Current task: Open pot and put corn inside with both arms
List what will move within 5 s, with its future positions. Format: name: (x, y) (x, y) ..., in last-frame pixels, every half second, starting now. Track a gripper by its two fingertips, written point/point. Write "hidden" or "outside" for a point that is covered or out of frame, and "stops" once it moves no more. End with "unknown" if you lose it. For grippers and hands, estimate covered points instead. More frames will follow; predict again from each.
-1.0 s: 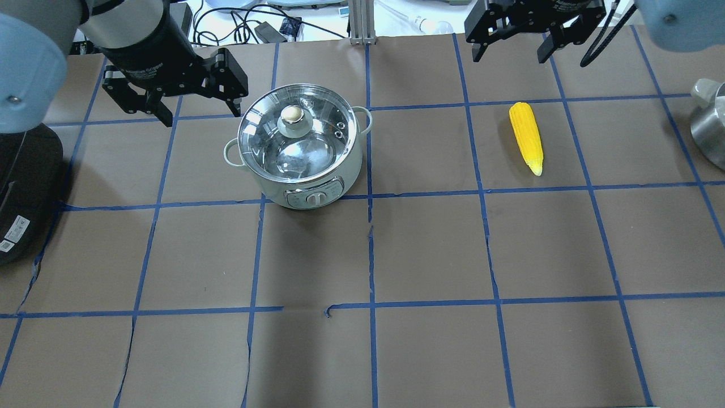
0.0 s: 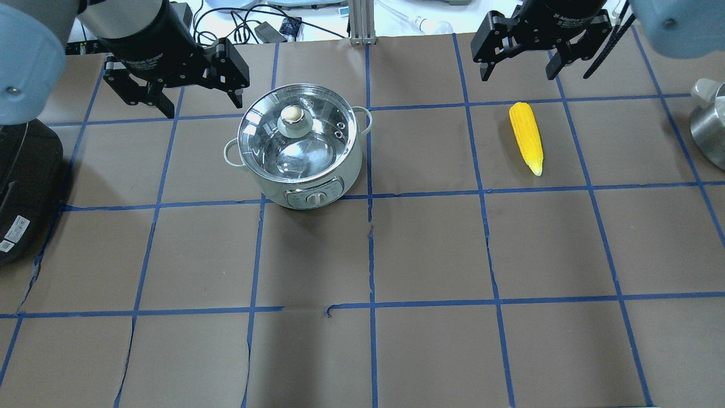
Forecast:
glass pot lid: (297, 131) (297, 131) (297, 131) (297, 131) (297, 131) (297, 131) (297, 131) (295, 128) (281, 112) (206, 93) (145, 131)
yellow corn cob: (527, 137) (527, 137) (527, 137) (527, 137) (527, 137) (527, 137) (527, 137) (527, 138) (530, 139) (515, 126) (467, 104)
robot's left gripper: (176, 114)/(238, 103) (174, 115)/(236, 105) (191, 116)/(249, 105) (231, 61)/(280, 50) (264, 88)/(307, 81) (269, 113)/(312, 108) (270, 119)/(312, 115) (282, 120)/(305, 118) (267, 88)/(291, 85) (185, 64)/(209, 62) (127, 115)/(149, 114)
robot's right gripper: (485, 76)/(545, 75) (487, 82)/(547, 81) (486, 75)/(545, 74) (492, 72)/(544, 69) (503, 98)/(545, 93) (518, 109)/(555, 103) (513, 116)/(550, 111) (511, 126)/(548, 121) (518, 128)/(537, 126) (512, 113)/(525, 112) (454, 86)/(467, 84)

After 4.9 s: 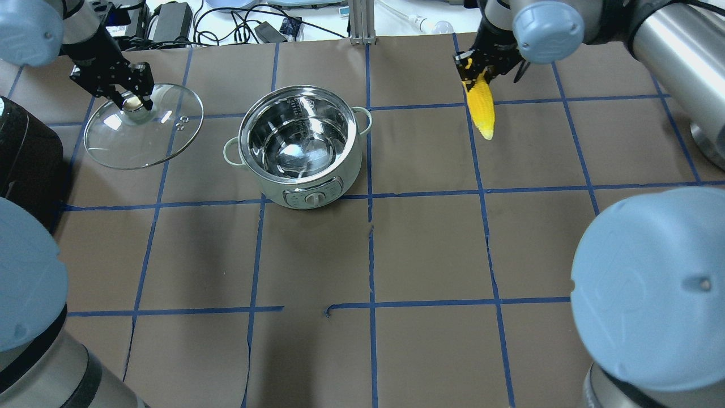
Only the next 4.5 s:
glass pot lid: (143, 126) (156, 161) (166, 186) stops
yellow corn cob: (480, 103) (387, 112) (315, 123) (297, 139) (298, 142) (301, 144) stops
robot's left gripper: (128, 107)/(151, 106) (143, 161)/(163, 158) (143, 171)/(170, 168) (121, 154)/(161, 150) (94, 177)/(142, 171) (106, 145)/(165, 135) (170, 124)/(233, 122) (182, 113)/(242, 110) (185, 114)/(245, 110) (184, 119)/(244, 115)
robot's right gripper: (469, 89)/(482, 87) (366, 85)/(381, 85) (303, 107)/(318, 106) (291, 119)/(305, 118) (290, 125)/(307, 125) (279, 125)/(319, 124) (314, 99)/(357, 97) (424, 75)/(469, 69) (490, 70)/(547, 64) (485, 77)/(546, 68)

